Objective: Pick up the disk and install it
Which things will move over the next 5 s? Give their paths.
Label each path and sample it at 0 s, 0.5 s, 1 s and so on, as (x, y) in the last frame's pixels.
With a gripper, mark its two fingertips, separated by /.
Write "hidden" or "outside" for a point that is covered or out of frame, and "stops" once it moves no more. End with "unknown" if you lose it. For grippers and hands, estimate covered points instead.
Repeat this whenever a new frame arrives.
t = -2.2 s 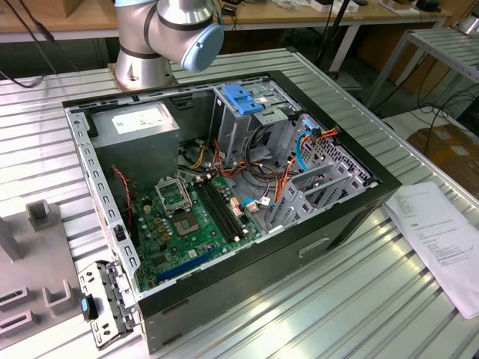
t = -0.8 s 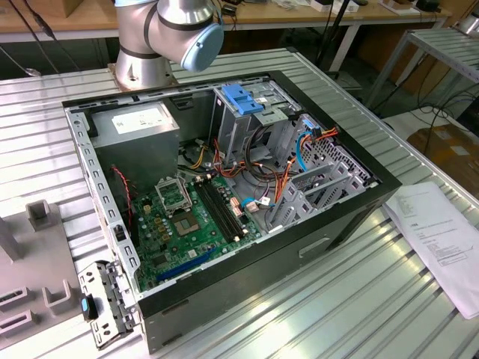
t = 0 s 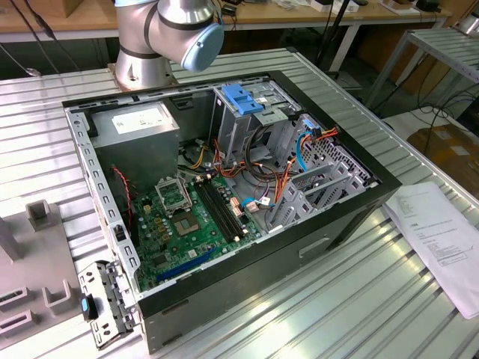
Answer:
hard disk in blue caddy: hidden hidden hidden hidden hidden hidden (1, 127) (2, 119) (4, 108) (6, 96) (8, 85)

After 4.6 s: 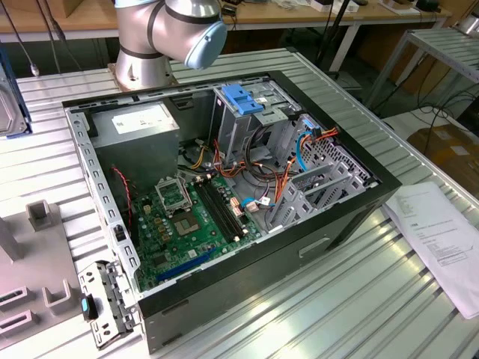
hard disk in blue caddy: (6, 94) (8, 83) (10, 75) (13, 71) (16, 69) (21, 69) (24, 69) (25, 69) (27, 69) (30, 70) (32, 71)

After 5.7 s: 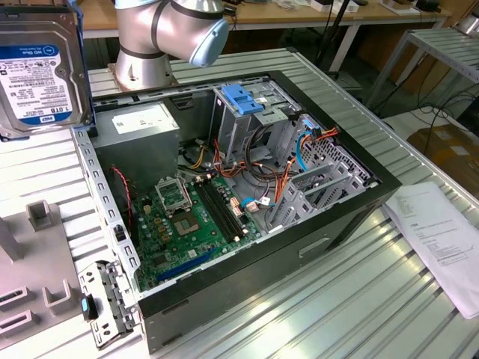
hard disk in blue caddy: (35, 72) (38, 73) (41, 73) (45, 74) (48, 75) (63, 79) (82, 82) (84, 83) (88, 84) (91, 84) (95, 85)
gripper: outside outside outside/(1, 63) (2, 49)/(5, 64) (7, 50)/(11, 65) (12, 51)/(16, 66) (47, 57)/(53, 73) (51, 58)/(57, 74) (54, 59)/(59, 74) (58, 59)/(64, 75) (62, 60)/(69, 75)

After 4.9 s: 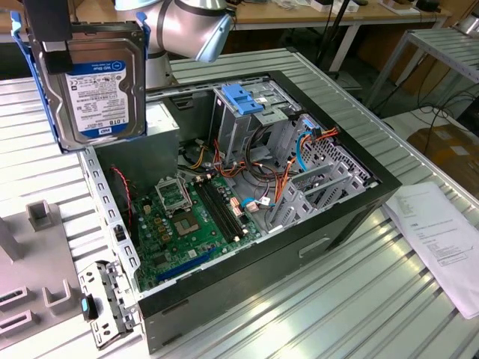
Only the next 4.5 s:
hard disk in blue caddy: (94, 85) (99, 85) (103, 85) (108, 84) (113, 84) (119, 84) (125, 84) (132, 83) (140, 83) (148, 82)
gripper: (61, 60)/(67, 75) (66, 60)/(72, 75) (70, 60)/(77, 75) (76, 60)/(83, 75) (83, 60)/(90, 75) (89, 60)/(96, 74) (93, 59)/(101, 74) (104, 58)/(112, 73) (112, 57)/(120, 72) (120, 57)/(128, 71)

